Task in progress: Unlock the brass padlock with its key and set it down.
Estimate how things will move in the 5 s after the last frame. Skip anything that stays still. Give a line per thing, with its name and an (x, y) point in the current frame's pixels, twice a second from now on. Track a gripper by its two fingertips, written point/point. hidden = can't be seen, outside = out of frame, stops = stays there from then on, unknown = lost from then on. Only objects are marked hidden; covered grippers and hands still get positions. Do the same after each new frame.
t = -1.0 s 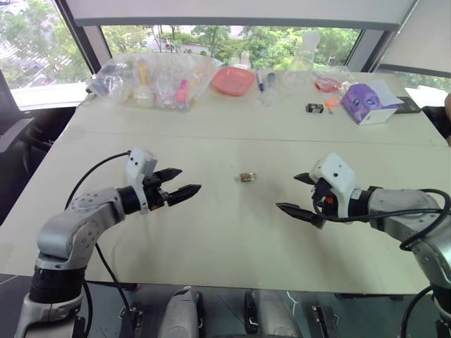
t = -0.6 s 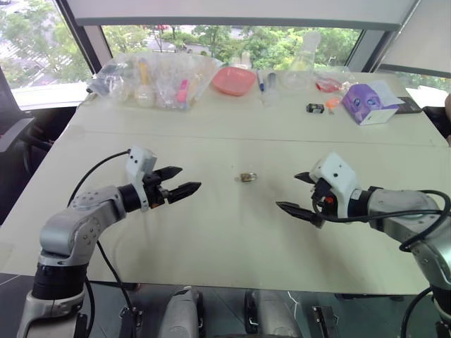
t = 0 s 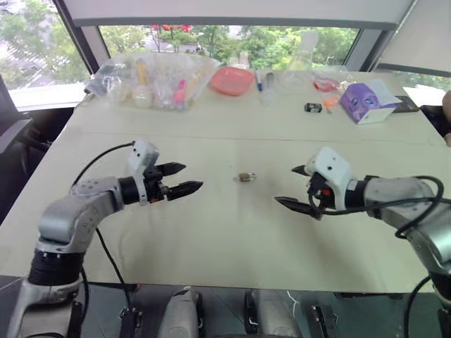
brass padlock: (247, 177) (247, 177) (245, 176) (244, 161) (233, 144) (235, 141) (238, 139) (235, 140) (231, 137) (229, 133) (227, 128)
small silver key: (237, 179) (237, 179) (235, 177) (234, 163) (223, 143) (226, 140) (228, 138) (225, 140) (221, 135) (218, 131) (216, 126)
left gripper: (186, 165)/(204, 182) (186, 164)/(196, 189) (190, 168)/(203, 191) (190, 150)/(205, 164) (212, 134)/(222, 143) (219, 134)/(226, 140) (226, 135)/(229, 138) (224, 136)/(226, 141) (220, 125)/(225, 135) (225, 131)/(229, 137) (225, 128)/(229, 132)
right gripper: (291, 170)/(274, 198) (251, 161)/(242, 185) (241, 170)/(238, 183) (238, 158)/(240, 166) (230, 139)/(229, 149) (232, 136)/(232, 146) (235, 132)/(234, 144) (231, 134)/(231, 146) (228, 131)/(227, 143) (227, 127)/(226, 142) (229, 117)/(223, 151)

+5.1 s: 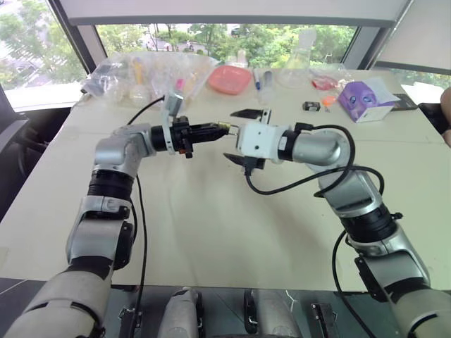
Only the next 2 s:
brass padlock: (227, 127) (226, 128) (228, 133) (229, 137) (247, 156)
small silver key: (216, 125) (214, 126) (216, 130) (217, 132) (237, 152)
left gripper: (225, 127)/(229, 131) (224, 127)/(228, 132) (225, 132)/(229, 136) (228, 133)/(231, 138) (247, 153)/(249, 156)
right gripper: (230, 115)/(223, 154) (264, 87)/(235, 120) (259, 99)/(234, 130) (258, 112)/(233, 141) (283, 166)/(268, 199)

